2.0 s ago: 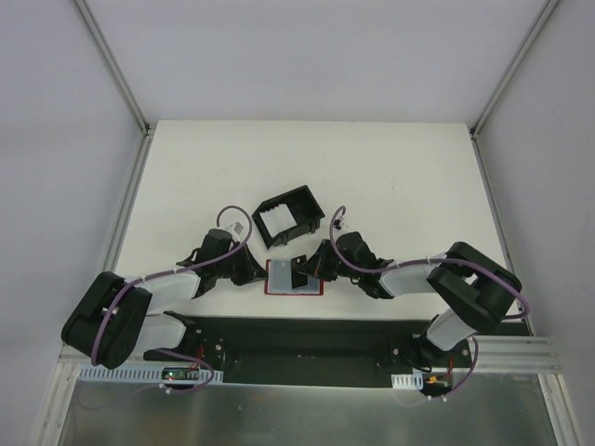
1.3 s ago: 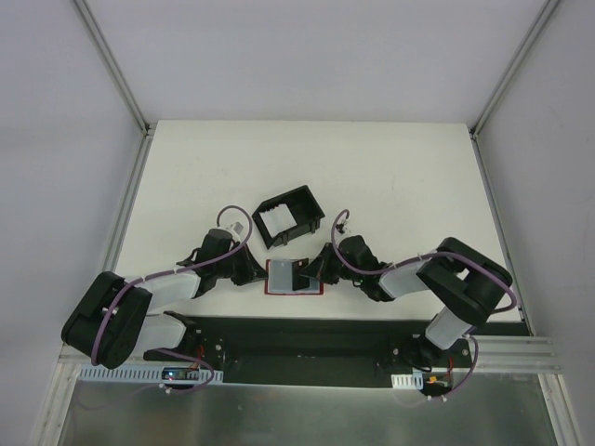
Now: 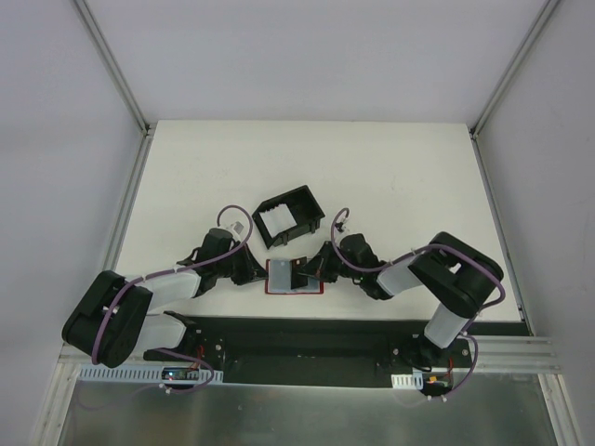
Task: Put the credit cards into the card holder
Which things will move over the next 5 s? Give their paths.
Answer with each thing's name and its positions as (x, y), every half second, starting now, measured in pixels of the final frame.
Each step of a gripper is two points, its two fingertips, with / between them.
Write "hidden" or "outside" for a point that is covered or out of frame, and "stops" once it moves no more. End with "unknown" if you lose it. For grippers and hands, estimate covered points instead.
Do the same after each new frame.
red card holder: (295, 277) (294, 277) (294, 277) (294, 277) (294, 277) (293, 278) (292, 278) (291, 279) (287, 283) stops
black credit card: (299, 273) (295, 274) (293, 275) (292, 275) (286, 275) (281, 276) (280, 276) (280, 277) (275, 281) stops
robot's right gripper: (298, 270)/(298, 270) (293, 272)/(293, 272) (288, 271)/(290, 273) (297, 266)/(309, 269) (288, 273)/(296, 274) (282, 274)/(289, 274) (286, 273)/(296, 274) (305, 273)/(316, 273) (320, 269)/(334, 269) (314, 278)/(322, 278) (323, 282)/(323, 282)

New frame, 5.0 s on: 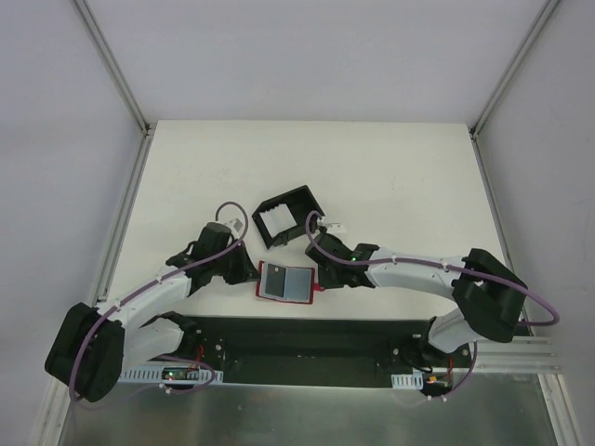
red card holder: (285, 282) (292, 282) (299, 283) stops
robot's left gripper: (261, 277)/(262, 276) (275, 273)/(275, 273) (292, 274)/(293, 274) (302, 281)/(308, 282) (292, 268)/(307, 272) (277, 266)/(280, 266) (294, 273)/(295, 273) (300, 282)/(301, 282) (299, 281)/(301, 282) (294, 281)/(298, 281) (289, 283)/(298, 285)
robot's right gripper: (323, 282)/(323, 282) (322, 284)/(322, 284) (324, 280)/(324, 280) (326, 280)/(326, 280) (326, 279)/(326, 279) (325, 278)/(325, 278) (325, 278)/(325, 278) (323, 277)/(323, 277) (308, 279)/(309, 279) (306, 268)/(313, 268) (322, 278)/(322, 278)

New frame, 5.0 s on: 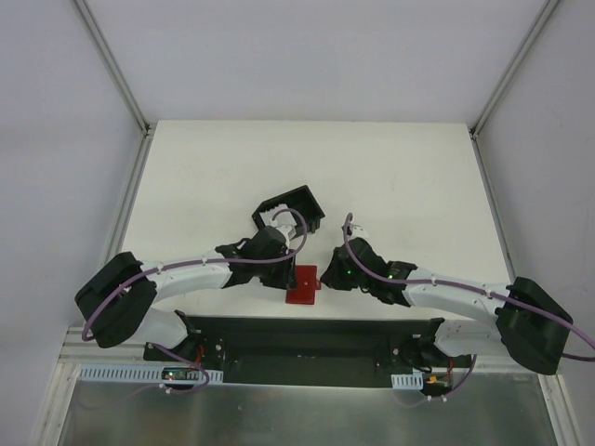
robot's right gripper: (321, 278)/(322, 278) (320, 283)/(320, 283) (311, 279)/(311, 279) (308, 279)/(308, 279) (311, 275)/(312, 276) (321, 278)/(322, 278) (320, 276)/(321, 276) (317, 275)/(317, 275) (311, 274)/(312, 274) stops

